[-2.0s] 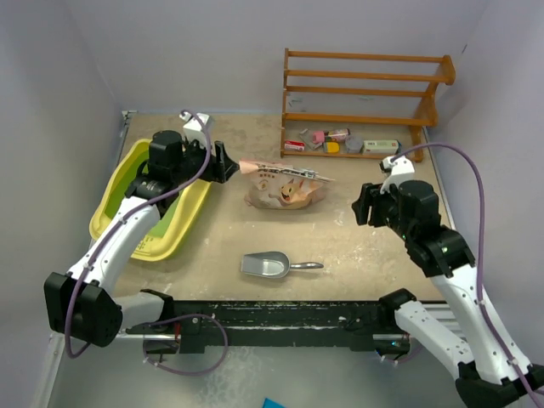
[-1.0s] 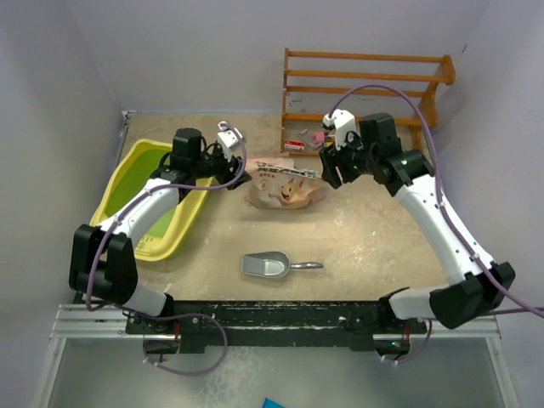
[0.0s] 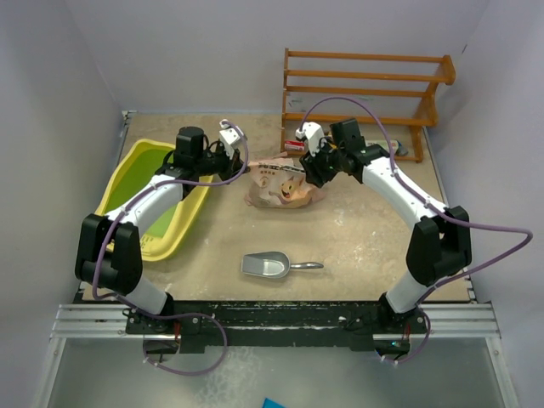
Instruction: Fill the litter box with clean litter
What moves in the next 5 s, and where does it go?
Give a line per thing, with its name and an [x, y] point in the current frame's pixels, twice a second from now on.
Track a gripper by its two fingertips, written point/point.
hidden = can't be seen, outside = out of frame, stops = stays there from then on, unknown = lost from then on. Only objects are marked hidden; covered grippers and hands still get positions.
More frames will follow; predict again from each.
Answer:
peach cat litter bag: [285, 184] [285, 184] [285, 182] [286, 182] [286, 182] [285, 178] [285, 175] [285, 175] [286, 179] [285, 175] [285, 171]
long metal bag clip: [290, 170] [305, 173] [329, 167] [369, 209] [380, 219] stops
robot's left gripper: [251, 170]/[251, 170] [252, 169]/[252, 169] [252, 169]/[252, 169] [252, 169]/[252, 169] [249, 163]/[258, 174] [240, 151]/[243, 149] [252, 153]/[256, 151] [260, 145]/[263, 145] [263, 147]/[266, 148] [257, 148]/[264, 153] [258, 138]/[264, 143]
robot's right gripper: [307, 179]/[316, 169] [311, 169]/[311, 168] [325, 164]/[325, 164] [380, 202]/[380, 202] [378, 211]/[385, 212] [378, 195]/[393, 198] [372, 195]/[389, 197] [356, 198]/[369, 199] [353, 199]/[365, 199] stops

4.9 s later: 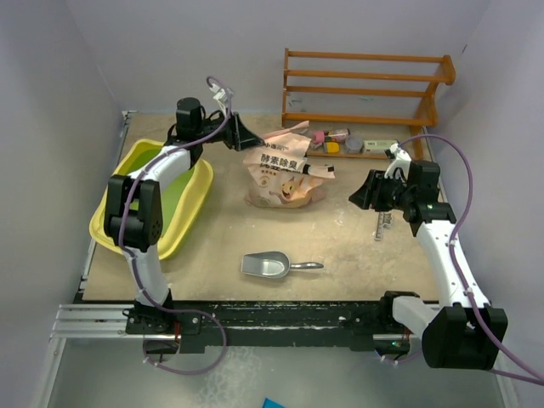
peach cat litter bag: [285, 171] [284, 174] [285, 172] [284, 175] [282, 180] stops
robot's left gripper: [258, 138]/[264, 142] [257, 141]/[264, 145] [262, 142]/[262, 142] [263, 151]/[263, 151] [249, 160]/[249, 160] [250, 160]/[250, 160] [251, 161]/[251, 161] [253, 163]/[253, 163] [256, 163]/[256, 163] [261, 165]/[261, 165] [258, 163]/[258, 163]
robot's right gripper: [350, 197]/[362, 197] [349, 196]/[361, 196] [351, 199]/[353, 199] [340, 176]/[340, 176] [319, 161]/[328, 159] [304, 164]/[310, 159] [299, 171]/[306, 166] [303, 179]/[310, 173] [311, 177]/[311, 177] [316, 161]/[316, 161] [325, 141]/[325, 141]

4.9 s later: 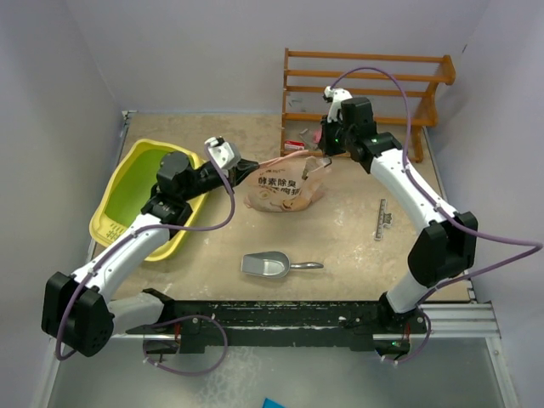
robot's left gripper: [259, 164]/[259, 164] [258, 163]/[258, 163] [260, 162]/[260, 162] [260, 162]/[260, 162] [264, 160]/[264, 160] [264, 161]/[264, 161] [264, 161]/[264, 161] [264, 161]/[264, 161] [267, 158]/[267, 158] [263, 148]/[268, 157] [253, 156]/[261, 167]
robot's right gripper: [321, 144]/[321, 144] [325, 144]/[325, 144] [310, 165]/[310, 165] [306, 163]/[306, 163] [323, 186]/[323, 186] [321, 178]/[321, 178] [314, 161]/[314, 161] [309, 171]/[309, 171] [324, 168]/[324, 168] [326, 168]/[327, 167] [320, 211]/[335, 209]

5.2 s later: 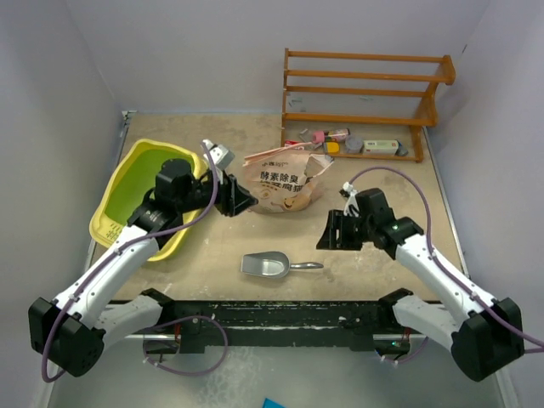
robot's left gripper: [250, 192]/[257, 199] [249, 225]/[252, 226] [249, 242]/[250, 243] [251, 244]/[252, 244] [253, 249]/[254, 249] [255, 256]/[256, 256] [259, 261]/[259, 261] [267, 268]/[268, 268] [278, 266]/[279, 267] [285, 266]/[286, 266] [286, 265]/[287, 265]
robot's right gripper: [317, 245]/[331, 246] [312, 260]/[323, 264] [306, 260]/[314, 265] [305, 255]/[312, 259] [305, 260]/[312, 265] [302, 262]/[308, 266] [300, 268]/[306, 271] [299, 263]/[303, 266] [295, 260]/[300, 263] [292, 258]/[295, 260] [292, 255]/[295, 257]

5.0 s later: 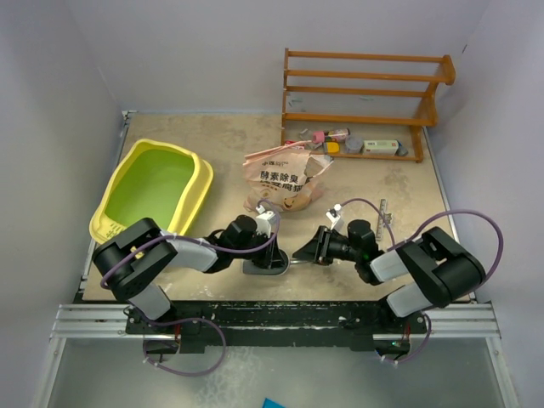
silver metal scoop: [278, 263] [278, 263] [278, 261] [281, 248] [299, 225] [321, 187] [343, 142] [338, 148] [335, 151] [336, 156] [336, 160]
robot's left gripper: [286, 265]/[287, 265] [287, 264]/[288, 265] [288, 263]/[289, 264] [282, 226]/[286, 229] [272, 182]/[280, 188] [257, 153]/[270, 166] [247, 142]/[268, 167] [254, 129]/[269, 152] [266, 145]/[272, 161] [269, 154]/[269, 154] [273, 160]/[273, 160]
robot's right gripper: [292, 255]/[295, 257] [292, 258]/[296, 260] [293, 260]/[295, 261] [295, 243]/[297, 243] [311, 222]/[315, 221] [326, 189]/[332, 187] [351, 140]/[357, 138] [348, 141]/[354, 139] [344, 145]/[350, 144] [344, 151]/[349, 150] [346, 155]/[352, 154]

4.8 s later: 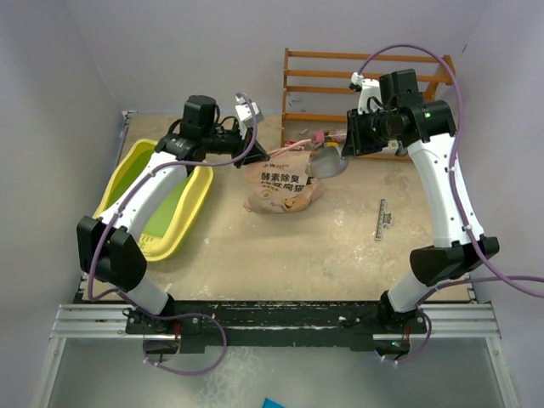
silver metal scoop: [336, 158] [335, 162] [332, 163] [324, 159] [319, 157] [315, 156] [313, 159] [314, 160] [315, 163] [312, 169] [310, 172]
robot's right gripper: [344, 153]/[350, 152] [347, 157]/[352, 156] [338, 158]/[344, 157] [330, 156]/[334, 155] [320, 150]/[325, 149] [314, 153]/[319, 152] [310, 157]/[315, 156] [308, 158]/[313, 156] [310, 161]/[315, 159] [309, 168]/[314, 167] [308, 170]/[312, 169]

